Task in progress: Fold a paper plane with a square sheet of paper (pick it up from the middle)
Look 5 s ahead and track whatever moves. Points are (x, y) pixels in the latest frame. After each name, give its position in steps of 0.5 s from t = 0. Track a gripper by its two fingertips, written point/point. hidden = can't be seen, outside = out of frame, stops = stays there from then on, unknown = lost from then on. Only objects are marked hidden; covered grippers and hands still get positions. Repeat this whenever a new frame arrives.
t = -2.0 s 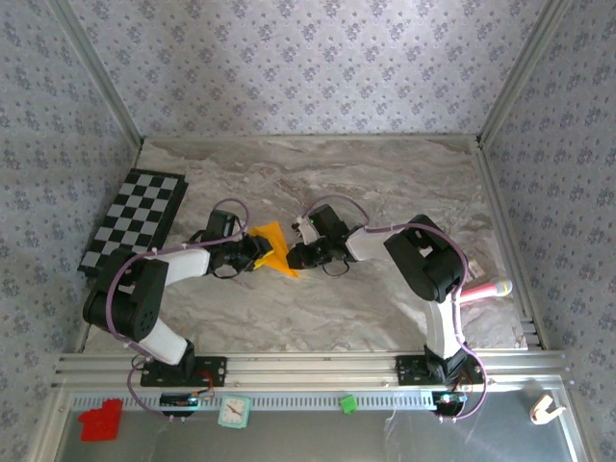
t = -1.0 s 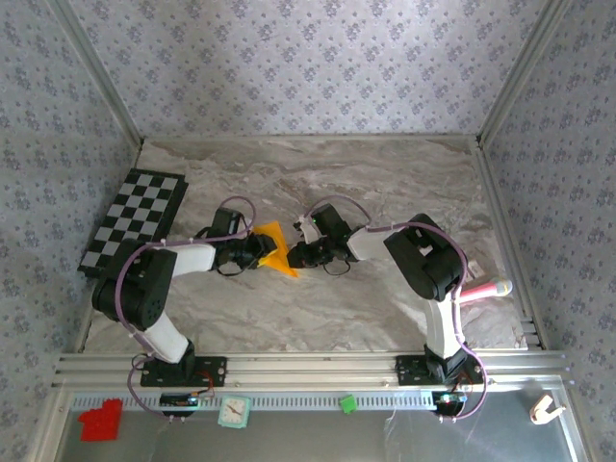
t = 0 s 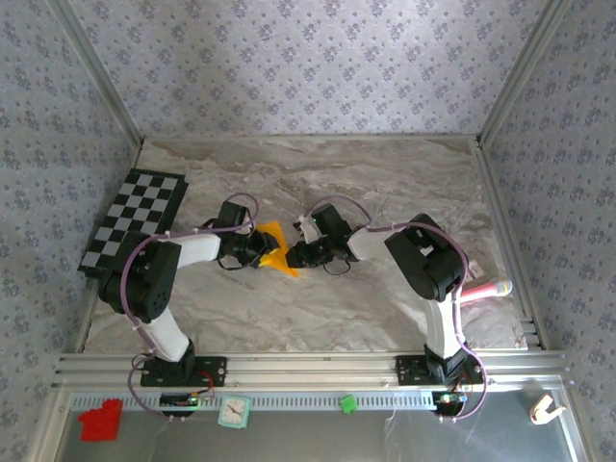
robot's left gripper: (271, 258)/(278, 251) (270, 259)/(278, 251) (270, 259)/(278, 251) (270, 258)/(278, 250) (271, 243)/(276, 238) (280, 245)/(283, 243) (281, 249)/(283, 247) stops

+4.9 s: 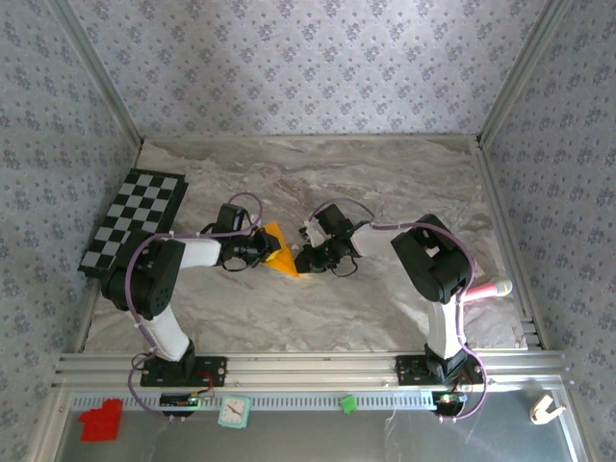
robot's right gripper: (296, 271)/(298, 271) (296, 271)/(298, 271) (296, 271)/(298, 271) (296, 271)/(298, 271) (296, 267)/(300, 267) (290, 258)/(296, 258) stops

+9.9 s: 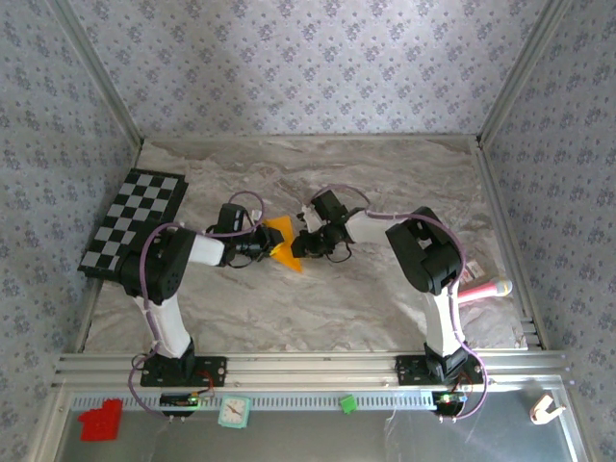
robot's left gripper: (284, 244)/(286, 241) (277, 239)/(281, 234) (274, 251)/(276, 248) (274, 251)/(276, 249) (274, 251)/(276, 249) (287, 238)/(289, 235) (290, 241)/(292, 239) (290, 245)/(292, 243) stops

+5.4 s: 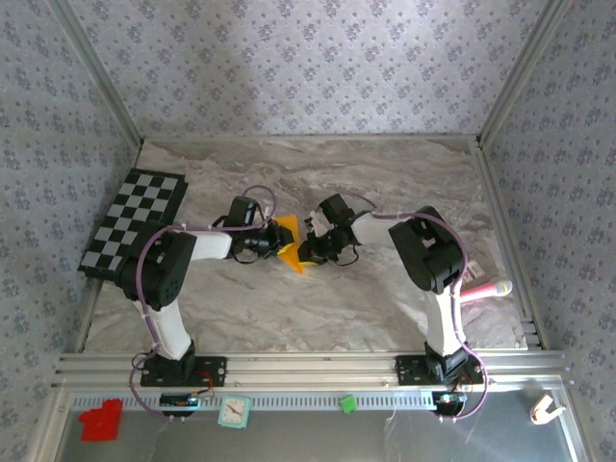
robot's right gripper: (300, 263)/(301, 263) (300, 263)/(301, 263) (310, 267)/(315, 268) (299, 266)/(301, 266) (298, 267)/(300, 267) (300, 267)/(301, 267) (298, 268)/(301, 268) (298, 268)/(301, 268) (299, 270)/(301, 271) (307, 277)/(310, 277) (302, 267)/(306, 267)

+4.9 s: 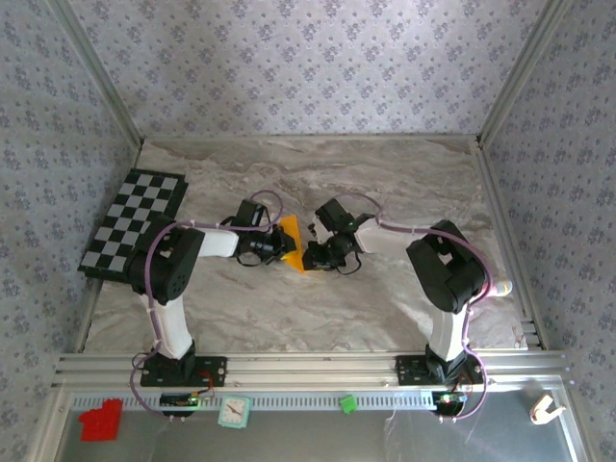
robot's left gripper: (295, 251)/(297, 250) (296, 251)/(297, 249) (289, 234)/(293, 231) (293, 236)/(296, 234) (293, 239)/(296, 237) (294, 240)/(297, 237) (294, 240)/(297, 238) (295, 240)/(297, 238) (300, 239)/(302, 238) (299, 253)/(300, 252) (292, 246)/(293, 245)

